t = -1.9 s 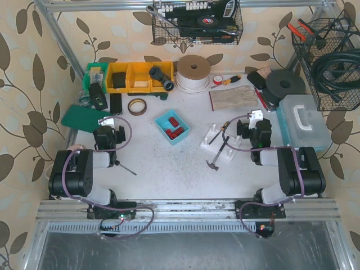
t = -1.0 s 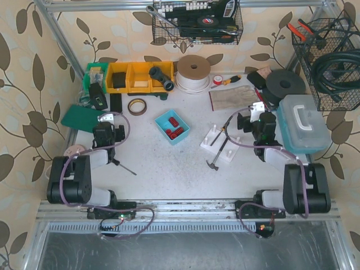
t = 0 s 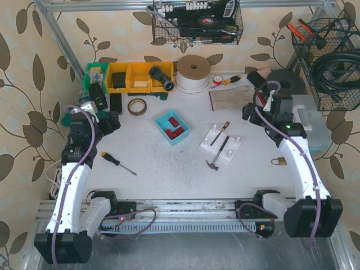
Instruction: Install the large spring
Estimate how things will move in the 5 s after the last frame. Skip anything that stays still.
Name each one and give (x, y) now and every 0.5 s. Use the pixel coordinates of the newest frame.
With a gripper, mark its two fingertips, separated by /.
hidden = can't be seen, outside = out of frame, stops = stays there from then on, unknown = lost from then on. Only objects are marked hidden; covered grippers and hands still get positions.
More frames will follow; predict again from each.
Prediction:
small claw hammer: (218, 154) (218, 154) (218, 154) (218, 154) (218, 154) (219, 154) (219, 149) (233, 140) (250, 133) (259, 133) (255, 138)
robot's left gripper: (98, 122)/(116, 113) (138, 127)/(154, 126) (138, 137)/(156, 140) (132, 132)/(151, 135) (132, 133)/(151, 135) (132, 133)/(150, 135) (131, 134)/(150, 135) (134, 133)/(152, 135) (144, 133)/(159, 139) stops
robot's right gripper: (244, 108)/(263, 116) (231, 125)/(241, 129) (225, 134)/(233, 136) (223, 138)/(230, 141) (222, 139)/(227, 142) (223, 140)/(226, 141) (222, 133)/(224, 134) (233, 121)/(236, 121) (249, 113)/(252, 113) (256, 120)/(259, 120) (249, 126)/(256, 126)

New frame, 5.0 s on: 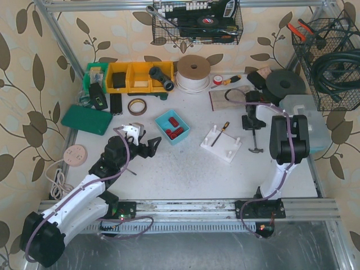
file with yellow and black handle: (220, 133) (220, 133) (220, 133) (220, 133) (220, 134) (219, 134) (219, 134) (222, 130) (236, 124) (250, 125) (249, 131)
robot's right gripper: (251, 127)/(255, 126) (248, 122)/(257, 123) (240, 119)/(246, 121) (228, 121)/(233, 126) (224, 124)/(229, 128) (225, 125)/(229, 128) (226, 125)/(229, 128) (228, 122)/(230, 124) (237, 106)/(240, 107) (249, 110)/(252, 110) (247, 118)/(250, 118)

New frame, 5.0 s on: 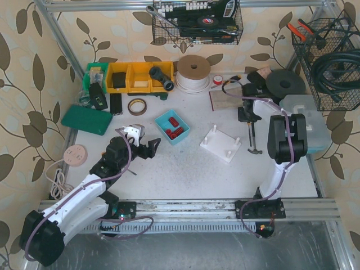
robot's left gripper: (144, 133)/(159, 139) (144, 133)/(159, 139) (139, 134)/(156, 138) (145, 120)/(157, 122) (162, 122)/(172, 126) (156, 123)/(166, 126) (130, 129)/(141, 126) (128, 141)/(139, 138) (127, 138)/(139, 136) (128, 136)/(139, 134) (128, 135)/(140, 134)
robot's right gripper: (247, 118)/(250, 118) (244, 119)/(252, 119) (235, 115)/(249, 117) (228, 125)/(249, 126) (227, 127)/(247, 129) (209, 125)/(226, 124) (179, 131)/(185, 120) (171, 129)/(170, 120) (173, 136)/(169, 127) (170, 136)/(166, 128) (173, 134)/(168, 125)

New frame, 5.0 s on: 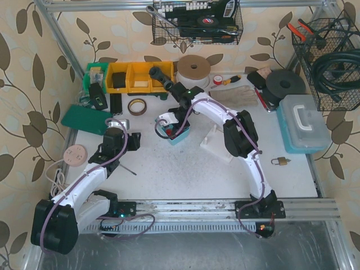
red coil spring: (169, 132) (169, 132) (169, 133) (168, 133) (165, 126) (175, 116) (212, 118) hidden hidden hidden (237, 142)
robot's left gripper: (128, 135)/(140, 134) (128, 135)/(140, 134) (128, 135)/(140, 134) (128, 135)/(140, 134) (126, 134)/(142, 133) (129, 134)/(145, 133) (131, 133)/(147, 134) (136, 133)/(151, 135) stops
robot's right gripper: (172, 134)/(168, 125) (172, 135)/(168, 127) (171, 137)/(166, 129) (170, 136)/(167, 132) (167, 128)/(165, 123) (174, 119)/(176, 114) (215, 120)/(221, 118) (240, 131)/(246, 131) (239, 135)/(244, 136) (235, 140)/(241, 140) (234, 135)/(245, 136)

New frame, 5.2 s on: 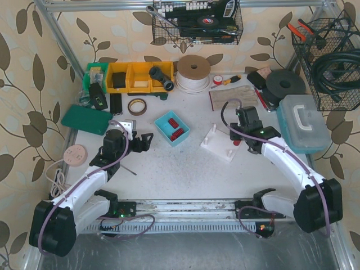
robot's left gripper: (136, 133)/(152, 134) (141, 128)/(153, 125) (156, 123)/(166, 117) (165, 124)/(172, 119) (168, 128)/(174, 123) (171, 127)/(177, 121) (167, 131)/(173, 125) (169, 130)/(173, 126) (168, 125)/(173, 122) (166, 112)/(172, 111) (172, 130)/(177, 134)
robot's right gripper: (231, 129)/(242, 129) (212, 125)/(224, 123) (212, 126)/(233, 123) (214, 124)/(235, 121) (214, 124)/(235, 121) (214, 125)/(235, 122) (214, 124)/(235, 121) (214, 124)/(236, 121) (214, 124)/(236, 121) (222, 123)/(245, 122) (212, 130)/(223, 128)

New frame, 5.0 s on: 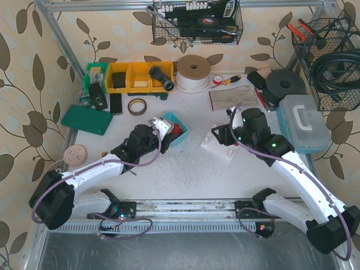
red coil spring: (175, 129) (187, 135) (191, 138) (194, 137) (217, 140) hidden hidden hidden hidden hidden (231, 156)
robot's left gripper: (172, 129)/(177, 134) (186, 135)/(189, 141) (189, 137)/(192, 144) (186, 132)/(193, 145) (173, 128)/(184, 141) (162, 129)/(175, 142) (162, 128)/(175, 141) (161, 128)/(175, 141) (161, 128)/(175, 141) (161, 128)/(175, 141) (147, 119)/(168, 127)
robot's right gripper: (212, 130)/(223, 127) (194, 137)/(202, 134) (186, 137)/(194, 134) (191, 135)/(194, 134) (219, 139)/(224, 137) (227, 148)/(232, 147) (229, 144)/(234, 144) (229, 143)/(234, 143) (229, 150)/(234, 149) (228, 152)/(235, 151) (225, 129)/(247, 128)

